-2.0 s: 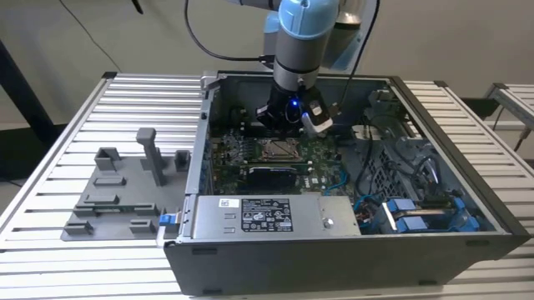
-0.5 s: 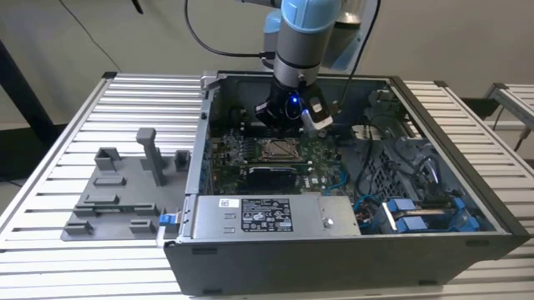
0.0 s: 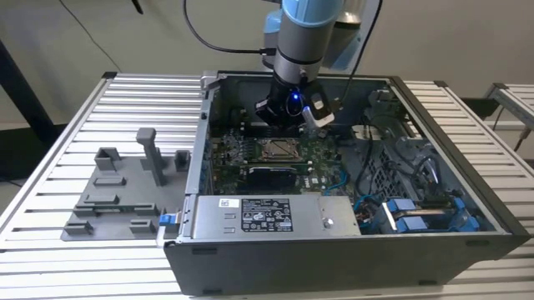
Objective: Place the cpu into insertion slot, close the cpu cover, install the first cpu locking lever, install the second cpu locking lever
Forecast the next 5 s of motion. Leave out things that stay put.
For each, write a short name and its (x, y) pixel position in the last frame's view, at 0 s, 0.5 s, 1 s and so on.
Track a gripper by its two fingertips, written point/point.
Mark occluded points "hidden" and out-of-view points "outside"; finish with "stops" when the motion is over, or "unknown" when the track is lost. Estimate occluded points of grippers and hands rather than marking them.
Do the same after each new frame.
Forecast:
gripper: (281, 135)/(281, 135) (282, 136)/(282, 136) (282, 138)/(282, 138) (283, 139)/(282, 139) (281, 139)/(281, 139) (276, 139)/(275, 139) (275, 140)/(275, 140) (274, 140)/(274, 140) (274, 140)/(274, 140) stops

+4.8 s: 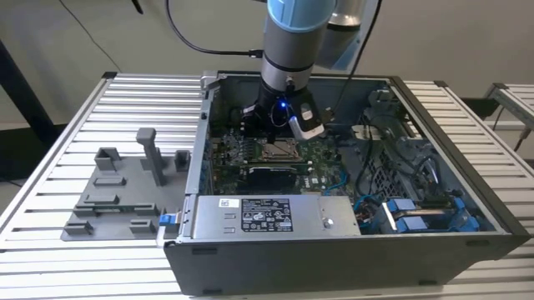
gripper: (272, 142)/(272, 142) (269, 144)/(268, 144) (268, 147)/(267, 147) (264, 149)/(264, 149) (263, 152)/(263, 152) (262, 154)/(262, 154) (261, 156)/(260, 156) stops

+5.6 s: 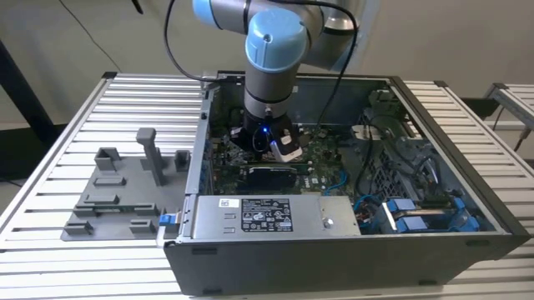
metal CPU locking lever: (277, 159) (277, 159) (277, 158) (277, 157) (277, 157) (278, 155) (279, 153) (280, 151) stops
gripper: (259, 160)/(259, 160) (259, 161)/(259, 161) (259, 162)/(259, 162) (259, 162)/(259, 162) (258, 159)/(258, 159) (258, 153)/(258, 153) (259, 145)/(259, 145) (259, 137)/(259, 137) (267, 136)/(267, 136) (273, 136)/(273, 136) (274, 139)/(274, 139)

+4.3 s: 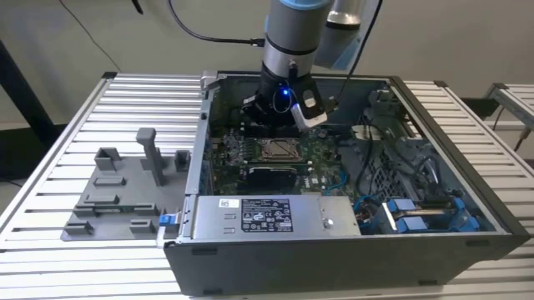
gripper: (272, 136)/(271, 136) (274, 138)/(274, 138) (274, 139)/(274, 138) (273, 140)/(273, 140) (273, 141)/(272, 141) (272, 142)/(271, 142) (271, 140)/(271, 140) (270, 141)/(270, 141) (268, 142)/(268, 142) stops

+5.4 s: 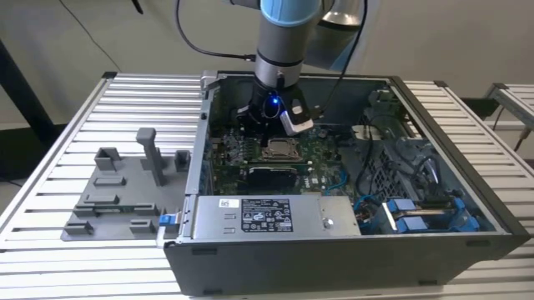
gripper: (265, 146)/(264, 146) (263, 146)/(263, 146) (263, 140)/(263, 140) (264, 135)/(264, 135) (270, 135)/(270, 135) (271, 138)/(271, 138) (272, 140)/(272, 140) (272, 143)/(272, 143) (269, 146)/(269, 146) (265, 149)/(265, 149) (262, 152)/(262, 152)

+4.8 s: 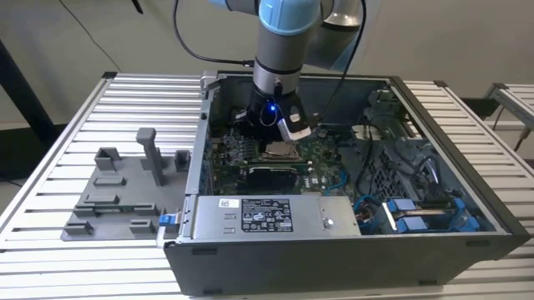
gripper: (263, 151)/(263, 151) (262, 154)/(261, 154) (261, 156)/(261, 156) (261, 158)/(261, 158) (260, 159)/(260, 159) (259, 159)/(259, 159) (259, 160)/(258, 160) (258, 160)/(258, 160) (258, 162)/(258, 162) (257, 160)/(257, 160) (257, 155)/(257, 155)

